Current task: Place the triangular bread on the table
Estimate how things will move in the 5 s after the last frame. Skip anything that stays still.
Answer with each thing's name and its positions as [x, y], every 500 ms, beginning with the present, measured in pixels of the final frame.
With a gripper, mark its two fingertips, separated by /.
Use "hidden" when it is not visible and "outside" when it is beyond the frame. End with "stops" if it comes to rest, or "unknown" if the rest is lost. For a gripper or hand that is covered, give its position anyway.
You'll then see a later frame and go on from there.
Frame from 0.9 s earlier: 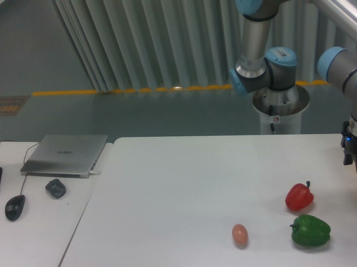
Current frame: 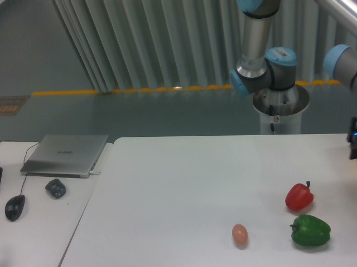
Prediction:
triangular bread: hidden hidden hidden hidden hidden hidden hidden hidden hidden [326, 182] [322, 199]
gripper: outside/[353, 159] outside outside outside outside outside outside outside [347, 163]/[347, 162] [330, 177]/[326, 172] [342, 180]/[321, 159]

